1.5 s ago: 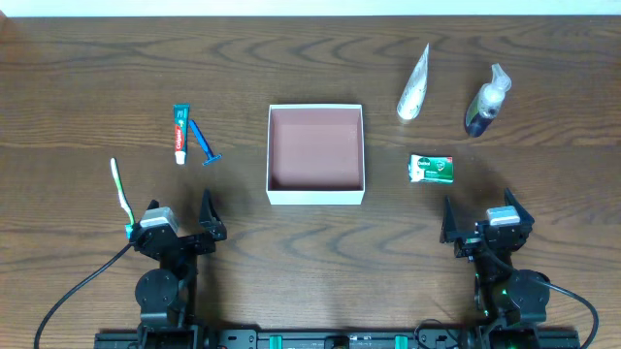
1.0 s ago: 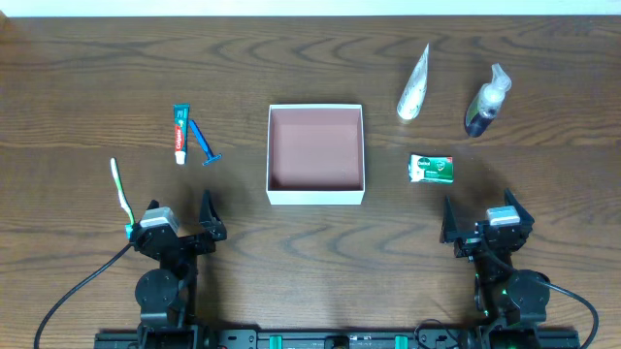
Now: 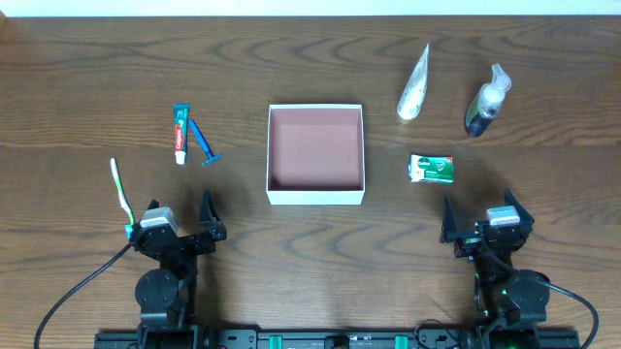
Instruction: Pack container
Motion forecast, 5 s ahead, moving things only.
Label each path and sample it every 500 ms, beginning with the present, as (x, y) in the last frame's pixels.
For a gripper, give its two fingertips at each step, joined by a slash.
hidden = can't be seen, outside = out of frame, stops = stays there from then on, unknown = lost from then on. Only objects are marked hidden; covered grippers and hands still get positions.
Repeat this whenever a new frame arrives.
robot's right gripper: (448, 198)/(502, 191) (448, 198)/(502, 191) (448, 198)/(503, 191) (450, 197)/(504, 191) (447, 194)/(502, 186) (438, 149)/(493, 131) (411, 47)/(456, 23) (407, 34)/(460, 22) (399, 54)/(448, 47) (402, 63)/(435, 65) (416, 68)/(433, 70)

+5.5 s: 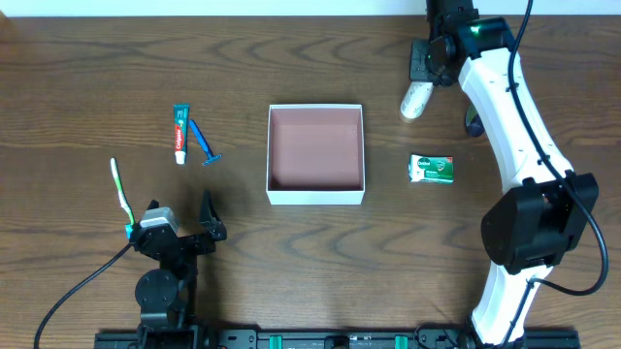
white cosmetic tube: (420, 89) (424, 70) (361, 80) (328, 92) (303, 105) (288, 112) stops
robot's right gripper: (432, 67)/(432, 67) (432, 49)/(432, 49) (370, 61)/(370, 61) (312, 93)/(312, 93) (293, 97)/(293, 97) (293, 92)/(293, 92) (291, 89)/(291, 89) (288, 90)/(288, 90) (265, 94)/(301, 89) (265, 91)/(287, 87) (282, 95)/(283, 94)

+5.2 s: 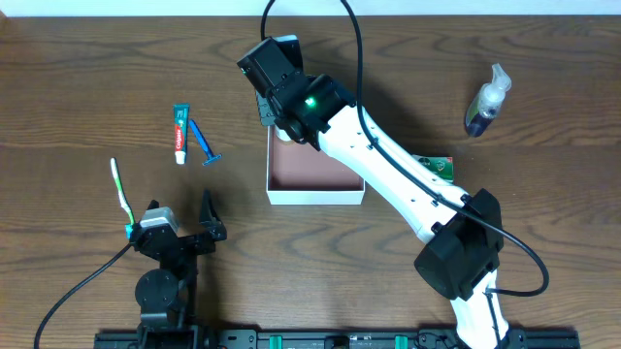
pump bottle with blue liquid: (487, 103) (487, 103) (487, 103) (487, 103) (487, 103) (487, 103) (487, 103) (487, 103) (487, 103) (487, 107) (467, 101)
robot's right gripper: (284, 94)/(284, 94) (285, 93)/(285, 93) (279, 91)/(290, 91) (259, 81)/(304, 80) (377, 39)/(436, 47) (497, 45)/(552, 64) (485, 80)/(530, 86) (480, 93)/(509, 94) (484, 83)/(508, 84) (492, 85)/(500, 85) (476, 83)/(483, 82)

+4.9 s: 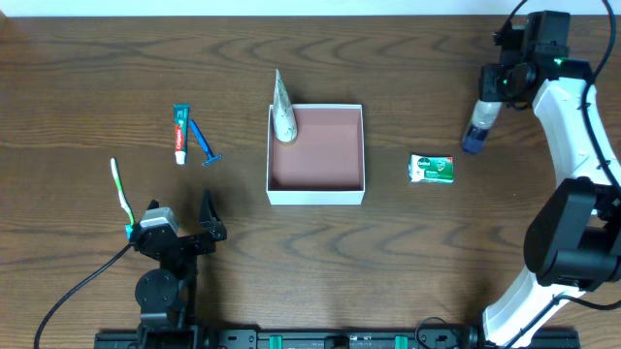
pump bottle with blue liquid: (486, 111) (412, 71) (342, 83) (315, 103) (311, 110) (310, 112) (307, 117) (304, 121) stops
robot's right gripper: (486, 84)/(494, 84) (416, 42)/(424, 39) (346, 48)/(354, 46) (307, 74)/(315, 72) (307, 77)/(314, 75) (299, 83)/(306, 80) (293, 92)/(300, 89) (292, 96)/(298, 93) (283, 99)/(298, 92) (281, 94)/(300, 85) (281, 81)/(306, 70)

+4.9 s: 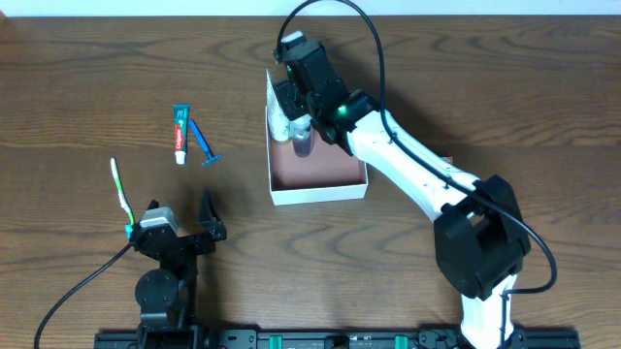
robot's right gripper: (280, 85)/(304, 74) (300, 55)/(339, 40) (352, 116)/(402, 107) (365, 154)/(415, 150) (379, 168)/(425, 168) (377, 175)/(422, 176) (376, 176)/(420, 177) (374, 175)/(417, 176) (374, 177)/(416, 177) stops

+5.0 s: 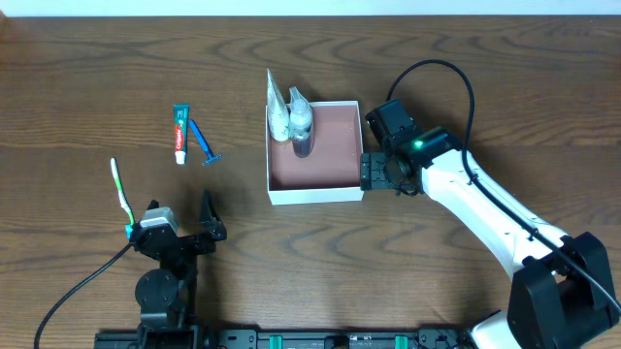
green and white soap bar: hidden (431, 169) (431, 169) (431, 169) (431, 169) (431, 171) (431, 171) (432, 171) (423, 162) (395, 124) (343, 130)
robot's right gripper: (370, 176)/(412, 177) (409, 159)/(456, 163) (415, 163)/(460, 165) (413, 166)/(458, 172) (425, 146)/(455, 179) (424, 154)/(448, 186) (425, 163)/(443, 182) (423, 172)/(440, 180) (410, 167)/(424, 172) (397, 112)/(411, 114) (320, 139)/(335, 137)

